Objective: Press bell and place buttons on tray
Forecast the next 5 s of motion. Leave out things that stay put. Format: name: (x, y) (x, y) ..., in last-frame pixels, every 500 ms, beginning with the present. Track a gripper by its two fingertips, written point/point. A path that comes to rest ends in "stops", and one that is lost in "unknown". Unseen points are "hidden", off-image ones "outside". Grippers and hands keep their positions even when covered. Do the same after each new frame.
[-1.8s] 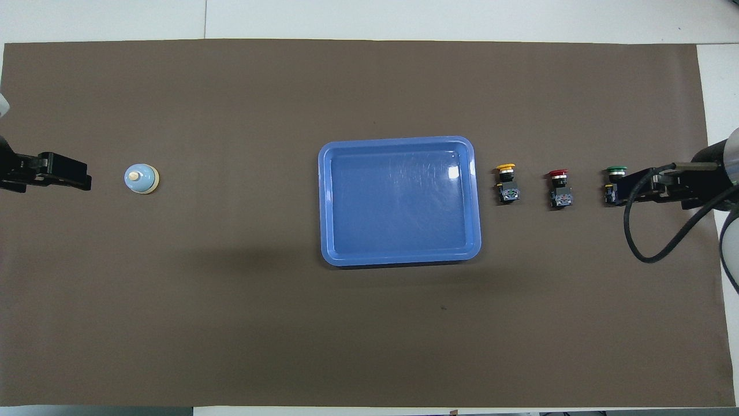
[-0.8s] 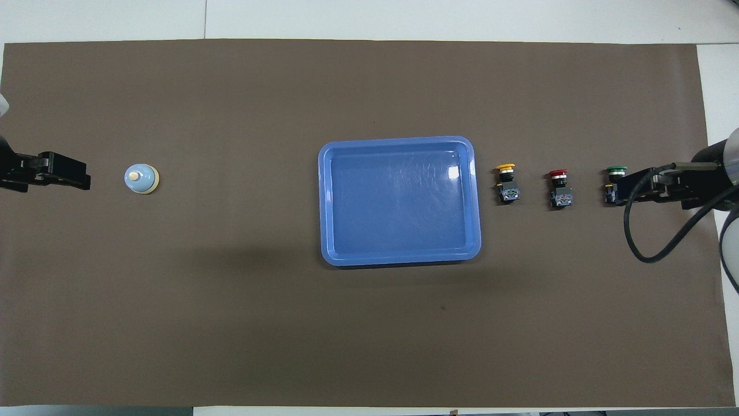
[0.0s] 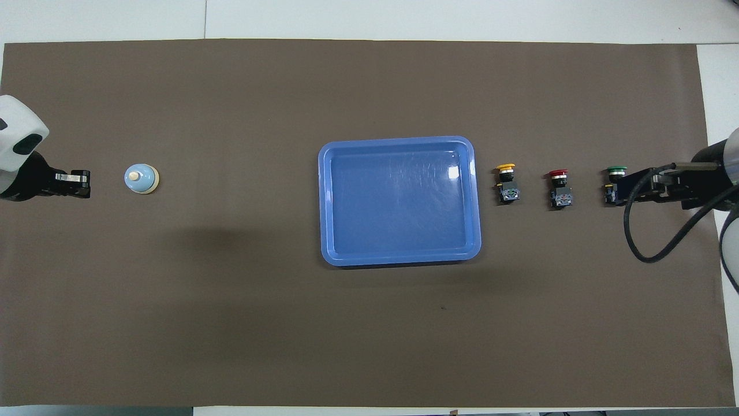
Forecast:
robot's left gripper: (90, 187)/(89, 187) (113, 171)/(113, 171) (125, 167)/(125, 167) (128, 171)/(127, 171) (90, 172)/(74, 172) (77, 195)/(18, 195) stops

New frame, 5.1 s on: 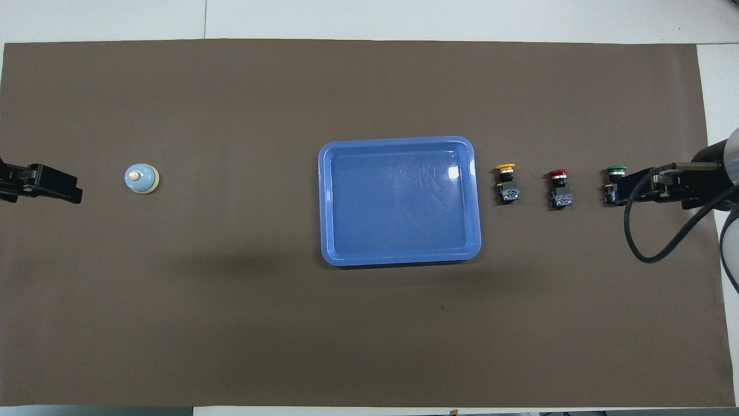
green-capped push button: (617, 185) (617, 185) (617, 185) (617, 185) (617, 185) (617, 185) (610, 175) (543, 163) (466, 174) (446, 187) (446, 187)
robot's right gripper: (685, 200)/(621, 198) (682, 203)/(618, 203) (684, 168)/(624, 169) (672, 150)/(624, 152) (652, 172)/(608, 174) (645, 186)/(605, 188) (625, 190)/(608, 191) (555, 158)/(536, 158) (453, 192)/(435, 191) (472, 192)/(436, 192) (573, 153)/(528, 159)

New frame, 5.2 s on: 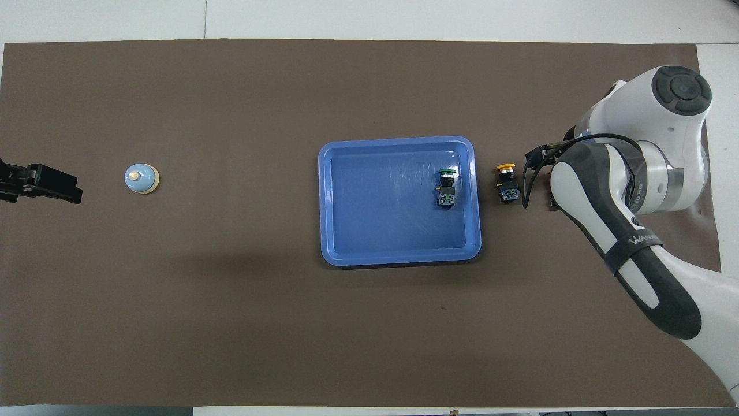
red-capped push button: hidden hidden (560, 190) (558, 182) hidden hidden hidden (403, 186) stops
robot's right gripper: (580, 159)/(537, 165) (588, 173)/(548, 183) (587, 183)/(547, 188) (569, 191)/(551, 192) (519, 167)/(500, 166) (414, 188)/(396, 187) (418, 191)/(398, 189) (483, 168)/(438, 166) (571, 166)/(528, 167) (547, 177)/(506, 182) (537, 186)/(497, 191)

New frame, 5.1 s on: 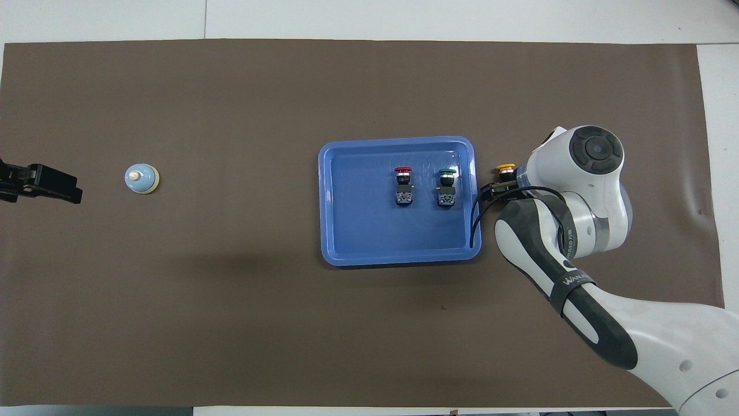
yellow-capped push button: (507, 184) (507, 179) hidden hidden hidden hidden (357, 190) stops
robot's left gripper: (74, 195)/(14, 195) (74, 195)/(14, 195) (74, 195)/(14, 195) (74, 195)/(14, 195) (74, 195)/(14, 195) (74, 195)/(14, 195) (74, 195)/(14, 195) (74, 195)/(14, 195) (74, 195)/(14, 195) (74, 195)/(14, 195) (87, 195)/(43, 197)
robot's right gripper: (531, 189)/(494, 194) (517, 189)/(499, 190) (428, 189)/(408, 187) (369, 195)/(351, 192) (373, 200)/(346, 196) (456, 165)/(404, 159) (690, 173)/(620, 174) (696, 191)/(629, 194) (677, 186)/(616, 187) (682, 189)/(620, 189) (689, 191)/(626, 191)

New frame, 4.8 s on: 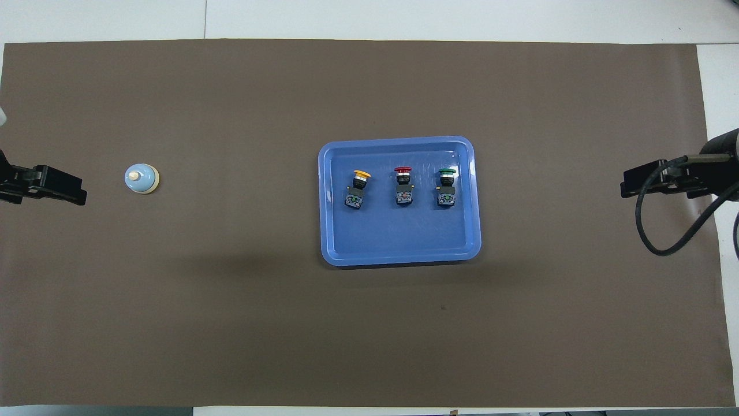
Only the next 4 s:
robot's left gripper: (79, 197)/(19, 196) (75, 191)/(59, 193) (111, 177)/(111, 177) (128, 176)/(128, 176) (131, 174)/(131, 174) (103, 175)/(63, 180) (85, 209)/(26, 213) (79, 210)/(20, 207) (84, 189)/(24, 190)

